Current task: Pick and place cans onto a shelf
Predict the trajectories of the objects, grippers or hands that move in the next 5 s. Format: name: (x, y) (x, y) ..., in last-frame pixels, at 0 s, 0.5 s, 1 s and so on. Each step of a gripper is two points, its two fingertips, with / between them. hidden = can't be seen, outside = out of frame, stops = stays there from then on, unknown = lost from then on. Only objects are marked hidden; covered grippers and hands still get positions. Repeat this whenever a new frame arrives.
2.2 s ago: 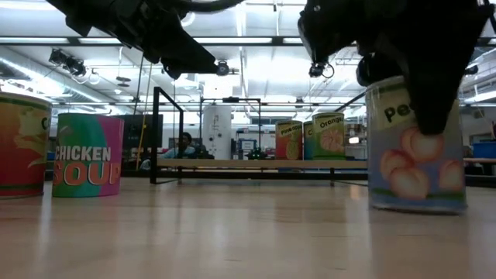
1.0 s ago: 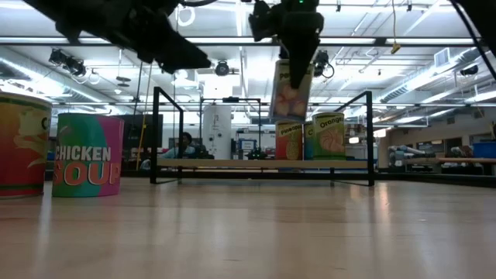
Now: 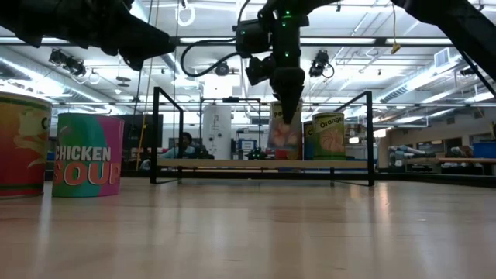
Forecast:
peaches can: (284, 126) (291, 132) (298, 136) (286, 137) (284, 137) (284, 137) (289, 137) stops
robot's right gripper: (287, 124)/(286, 124) (292, 125)/(290, 125) (307, 123)/(302, 121) (285, 109)/(282, 106) (291, 99)/(287, 96) (268, 106)/(266, 102) (265, 118)/(268, 115) (275, 124)/(275, 120) (284, 105)/(281, 101) (320, 107)/(315, 97) (348, 120)/(334, 103)

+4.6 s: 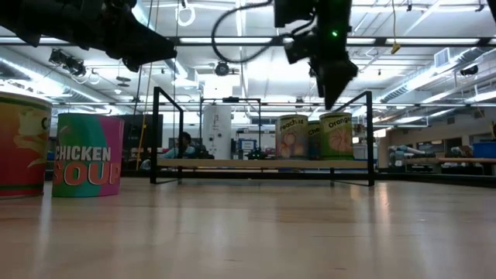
robot's left gripper: (177, 54)/(175, 47) (177, 54)/(175, 46) (177, 54)/(175, 46) (177, 54)/(175, 46) (170, 50)/(161, 40) (159, 64)/(146, 42) (28, 8)/outside outside outside outside (53, 147)/(27, 124)
robot's right gripper: (328, 110)/(321, 97) (349, 121)/(335, 103) (337, 122)/(324, 103) (303, 94)/(299, 82) (297, 80)/(295, 77) (316, 118)/(299, 104) (312, 94)/(295, 79) (317, 73)/(300, 65) (316, 77)/(298, 69) stops

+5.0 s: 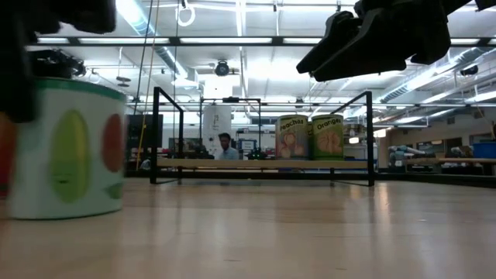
white mixed vegetables can: (68, 149) (181, 153) (197, 153) (215, 153) (241, 153) (256, 130) (250, 86) (251, 121) (252, 136) (255, 139) (257, 139)
robot's left gripper: (53, 147)/(27, 124) (157, 180)/(157, 175) (160, 176)/(156, 173) (177, 135)/(173, 131) (193, 118)/(195, 114) (172, 90)/(169, 81) (184, 95)/(179, 87) (173, 78)/(160, 70) (175, 69)/(162, 57) (139, 16)/outside (50, 76)/(19, 56)
robot's right gripper: (315, 77)/(298, 70) (327, 54)/(295, 65) (274, 87)/(244, 88) (248, 101)/(218, 100) (245, 142)/(212, 133) (255, 122)/(231, 115) (241, 84)/(241, 82) (240, 127)/(242, 124) (243, 136)/(250, 131) (245, 117)/(251, 109) (249, 77)/(249, 69)

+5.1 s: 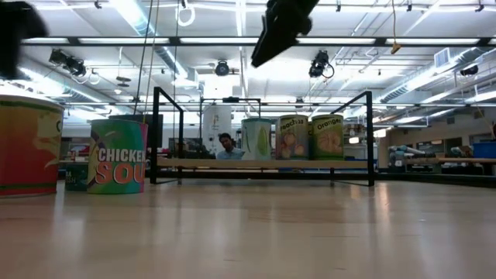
red and yellow corn can: (20, 146) (20, 146) (20, 146) (21, 145) (23, 144) (97, 81) (198, 114) (236, 133) (240, 134) (247, 147) (245, 148)
robot's left gripper: (10, 79)/outside outside outside (35, 146)/(11, 146) (53, 150)/(32, 148) (128, 102)/(112, 71) (222, 122)/(209, 111) (258, 141)/(251, 130) (258, 141)/(255, 128) (257, 134)/(253, 125) (222, 111)/(209, 90)
robot's right gripper: (254, 67)/(253, 60) (287, 55)/(280, 53) (282, 47)/(276, 48) (286, 49)/(279, 51) (280, 51)/(271, 56) (264, 47)/(252, 63) (301, 85)/(280, 89) (320, 59)/(295, 69) (318, 58)/(294, 69) (318, 58)/(294, 69) (310, 50)/(287, 65)

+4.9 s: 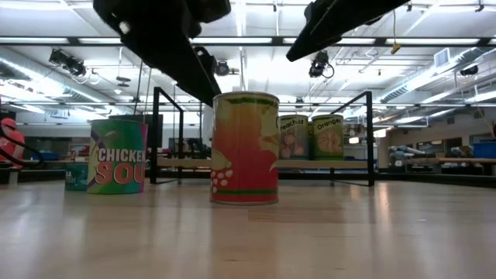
red and yellow corn can: (245, 148) (245, 148) (245, 148) (260, 150) (260, 150) (259, 150) (253, 88) (237, 61) (240, 83) (250, 111) (257, 130)
robot's left gripper: (227, 112)/(211, 97) (195, 113)/(184, 85) (200, 130)/(213, 136) (196, 114)/(218, 130) (178, 118)/(175, 128) (137, 101)/(123, 100) (114, 93)/(91, 83) (124, 94)/(110, 86) (127, 94)/(117, 89) (130, 94)/(120, 88) (130, 94)/(121, 88)
robot's right gripper: (312, 42)/(289, 59) (296, 67)/(270, 77) (279, 70)/(252, 76) (286, 89)/(261, 88) (258, 105)/(231, 106) (271, 131)/(244, 127) (266, 76)/(248, 78) (236, 49)/(238, 52) (239, 77)/(241, 78) (249, 102)/(253, 102) (250, 120)/(254, 121)

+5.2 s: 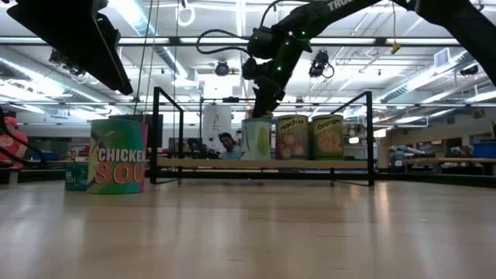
robot's left gripper: (130, 94)/(121, 88) (130, 94)/(120, 88) (128, 95)/(117, 89) (125, 97)/(113, 90) (127, 99)/(116, 92) (137, 98)/(128, 95) (138, 97)/(127, 96) (136, 98)/(124, 96) (166, 79)/(164, 93) (184, 95)/(182, 119) (169, 76)/(171, 93)
robot's right gripper: (251, 120)/(256, 122) (254, 122)/(258, 125) (271, 101)/(271, 105) (291, 114)/(279, 114) (296, 117)/(283, 114) (298, 118)/(291, 119) (302, 122)/(292, 123) (304, 118)/(292, 120) (299, 91)/(290, 93) (290, 77)/(284, 81) (291, 96)/(281, 91)

